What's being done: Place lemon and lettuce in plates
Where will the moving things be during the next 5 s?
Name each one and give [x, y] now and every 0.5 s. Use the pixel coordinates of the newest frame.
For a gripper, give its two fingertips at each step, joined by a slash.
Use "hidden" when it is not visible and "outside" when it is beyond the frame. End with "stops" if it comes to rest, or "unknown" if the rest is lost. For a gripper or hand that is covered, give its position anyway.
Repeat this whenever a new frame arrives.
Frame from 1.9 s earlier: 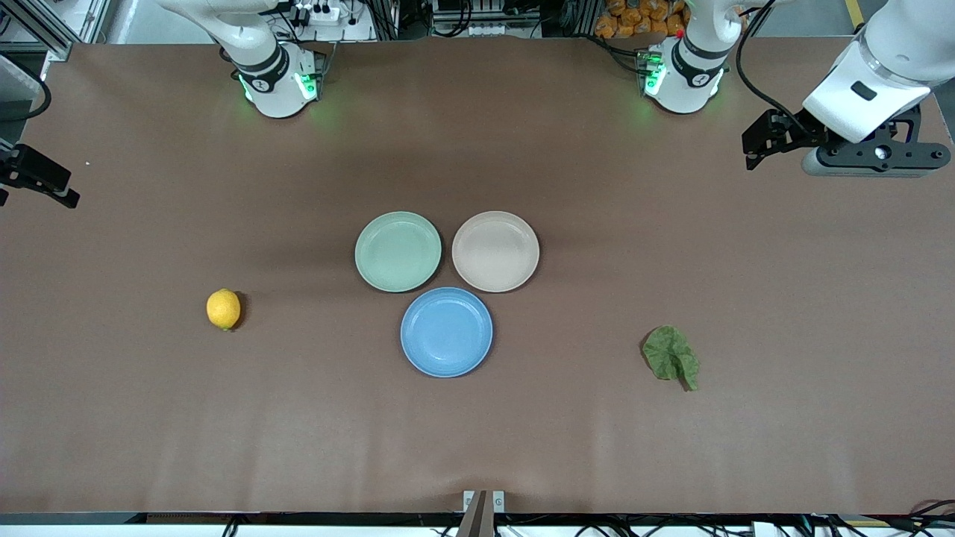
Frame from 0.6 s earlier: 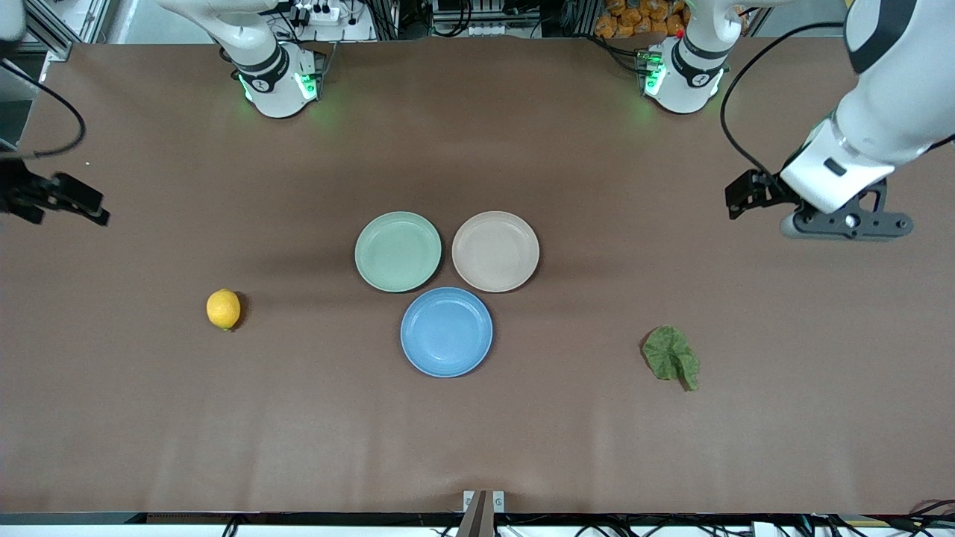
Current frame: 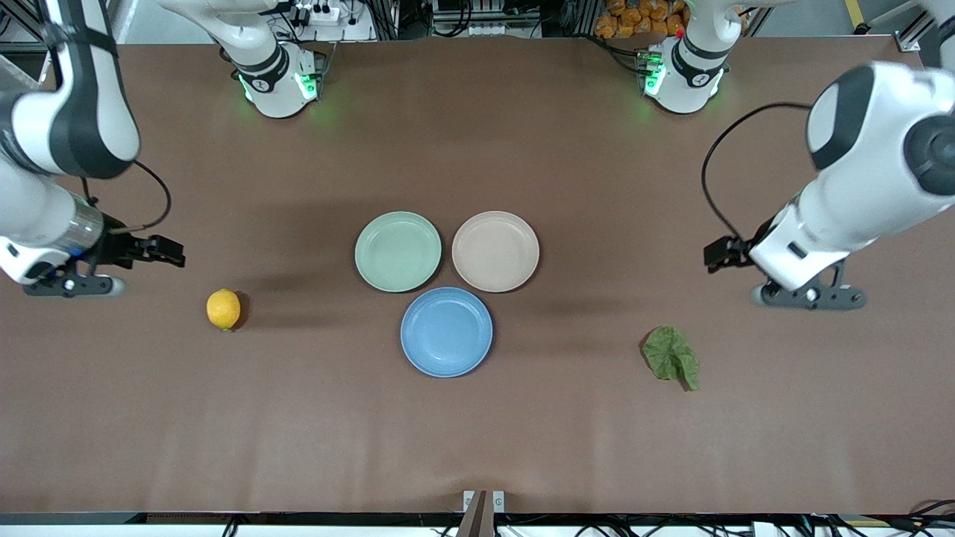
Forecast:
yellow lemon: [224, 309] [224, 309] [224, 311] [224, 313] [256, 316] [293, 319] [373, 316] [427, 319] [442, 328] [453, 337] [442, 332]
green lettuce leaf: [671, 357] [671, 357] [671, 357] [671, 357] [671, 356] [672, 355] [675, 358] [679, 353] [654, 322] hidden hidden
robot's left gripper: [712, 269]/[768, 272] [678, 319]/[726, 318] [668, 340]/[712, 339] [657, 348]/[699, 348] [646, 354]/[686, 355] [650, 354]/[685, 356] [666, 360]/[670, 360] [670, 359]/[673, 359] [658, 322]/[660, 322] [606, 287]/[608, 286] [570, 263]/[572, 262]
robot's right gripper: [131, 263]/[180, 262] [170, 291]/[213, 288] [192, 300]/[232, 297] [204, 308]/[240, 306] [218, 311]/[244, 310] [287, 313]/[313, 313] [374, 305]/[401, 305] [417, 311]/[443, 313] [441, 322]/[466, 324] [436, 328]/[468, 329] [413, 336]/[451, 340]

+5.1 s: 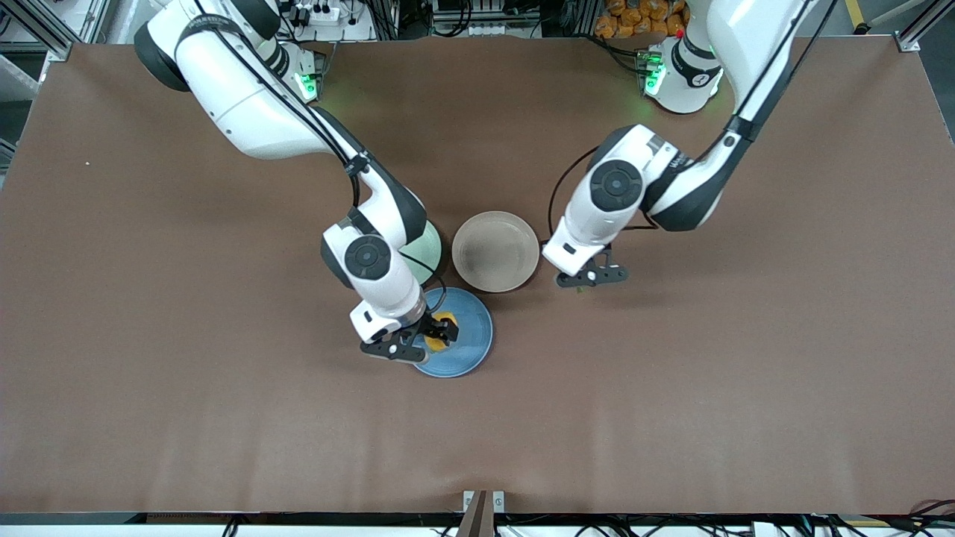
green lettuce leaf: hidden [541, 244] [512, 229] [496, 238] [482, 258] stops
robot's left gripper: [565, 259]/[567, 258] [535, 236]/[537, 236] [511, 219]/[513, 219] [489, 226]/[493, 225] [482, 257]/[511, 253] [500, 283]/[542, 274] [561, 320]/[603, 303] [625, 326]/[668, 309] [654, 267]/[700, 257] [675, 233]/[722, 221] [719, 238]/[772, 226]
robot's right gripper: [408, 336]/[447, 342] [396, 330]/[437, 340] [316, 334]/[362, 338] [247, 334]/[296, 328] [183, 310]/[233, 303] [133, 287]/[186, 277] [79, 244]/[137, 237] [48, 205]/[111, 206] [8, 200]/[77, 203] stops

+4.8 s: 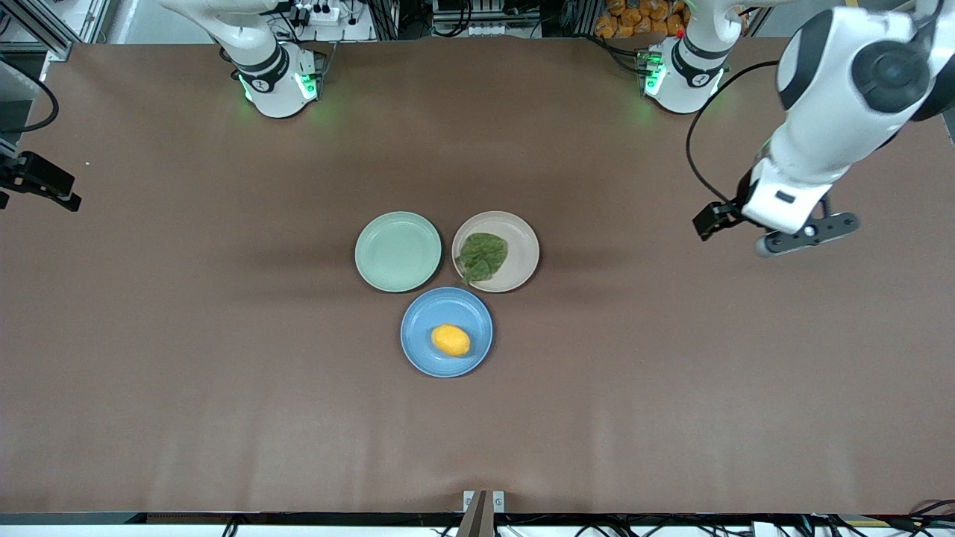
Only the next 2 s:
robot's left gripper: [704, 237]/[753, 223] [736, 231]/[792, 221] [757, 191]/[821, 188] [780, 181]/[844, 180] [768, 177]/[833, 178]

